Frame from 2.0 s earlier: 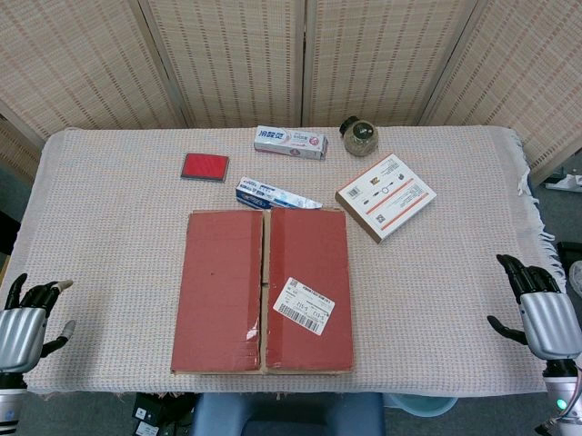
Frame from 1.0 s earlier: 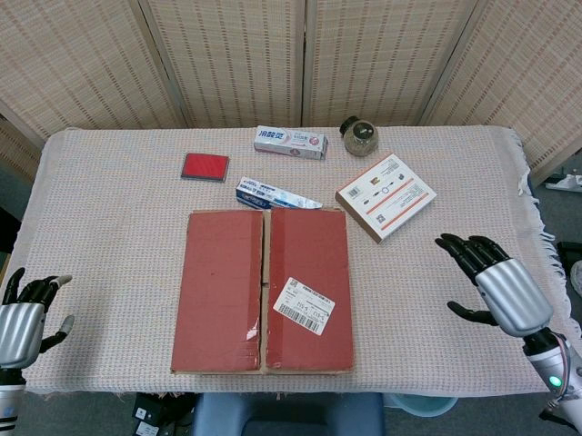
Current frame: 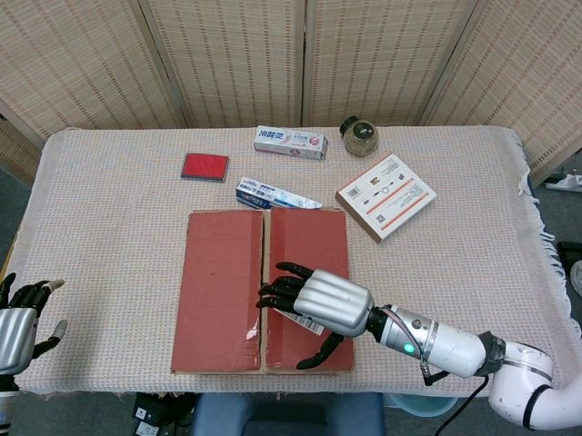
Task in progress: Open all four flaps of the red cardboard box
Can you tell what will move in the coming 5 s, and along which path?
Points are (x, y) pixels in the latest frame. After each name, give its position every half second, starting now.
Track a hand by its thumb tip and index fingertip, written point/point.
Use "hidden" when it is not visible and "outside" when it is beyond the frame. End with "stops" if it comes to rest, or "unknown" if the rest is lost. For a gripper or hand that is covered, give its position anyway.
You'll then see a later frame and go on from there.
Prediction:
red cardboard box: (264, 292) (264, 292) (264, 292) (264, 292) (264, 291) (264, 289) (278, 287) (281, 291) (285, 292) stops
left robot hand: (65, 322)/(63, 282) (64, 323)/(61, 284) (63, 325)/(60, 286) (63, 325)/(59, 285) (62, 322)/(57, 281) (65, 314)/(61, 272) (87, 304)/(87, 261) (136, 292)/(145, 247) (213, 324)/(232, 272) (258, 355)/(281, 306) (267, 365)/(288, 318)
right robot hand: (298, 366)/(256, 305) (274, 365)/(244, 317) (271, 362)/(251, 321) (273, 358)/(261, 319) (275, 356)/(271, 317) (304, 353)/(303, 310) (358, 350)/(360, 307) (409, 341)/(411, 304) (423, 334)/(426, 300) (427, 333)/(431, 300) (432, 332)/(436, 301)

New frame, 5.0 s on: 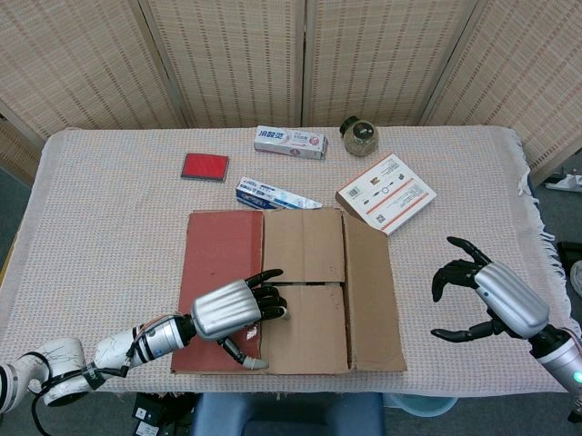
red cardboard box: (286, 292) (286, 292) (286, 292) (286, 291) (285, 291) (267, 289) (242, 291) (265, 292) stops
left robot hand: (267, 365)/(288, 318) (264, 362)/(281, 316) (259, 358)/(270, 312) (235, 344)/(241, 297) (194, 322)/(195, 277) (167, 302)/(165, 261) (146, 285)/(143, 250) (164, 285)/(167, 235) (167, 285)/(174, 229) stops
right robot hand: (432, 332)/(436, 301) (434, 331)/(438, 301) (438, 332)/(440, 301) (442, 331)/(444, 300) (442, 330)/(444, 298) (438, 327)/(441, 294) (433, 325)/(435, 293) (399, 320)/(386, 262) (356, 294)/(326, 228) (332, 290)/(297, 231) (309, 283)/(286, 228)

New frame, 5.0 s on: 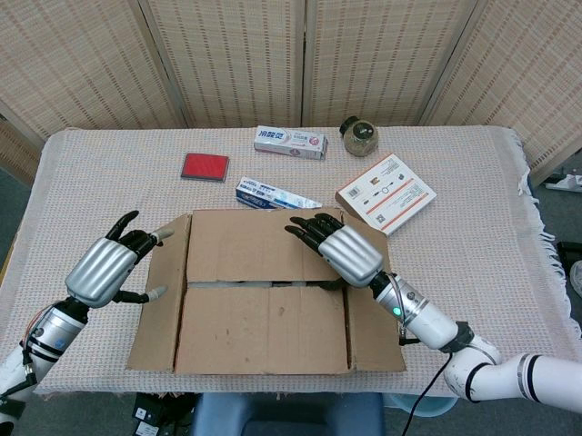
red cardboard box: (266, 292) (266, 292) (266, 288) (266, 271) (266, 282) stops
right robot hand: (309, 283)/(286, 228) (308, 255)/(291, 192) (322, 202)/(309, 135) (338, 171)/(334, 104) (346, 223)/(333, 157) (337, 295)/(319, 236) (327, 322)/(307, 267) (320, 330)/(300, 278) (316, 332)/(293, 281) (327, 334)/(293, 293) (363, 372)/(304, 364)

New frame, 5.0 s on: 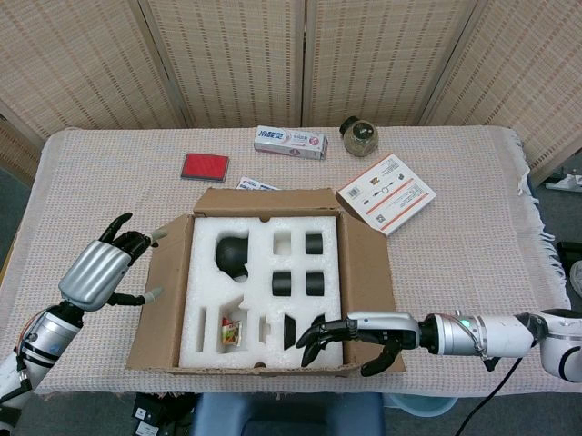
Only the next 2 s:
red cardboard box: (266, 286) (265, 312) stops
left robot hand: (162, 290)/(166, 233) (162, 290)/(166, 233) (144, 279)/(143, 223) (112, 274)/(101, 222) (96, 277)/(78, 226)
right robot hand: (363, 372)/(304, 364) (362, 407)/(305, 398) (360, 377)/(310, 322) (414, 315)/(408, 247) (450, 305)/(461, 237)

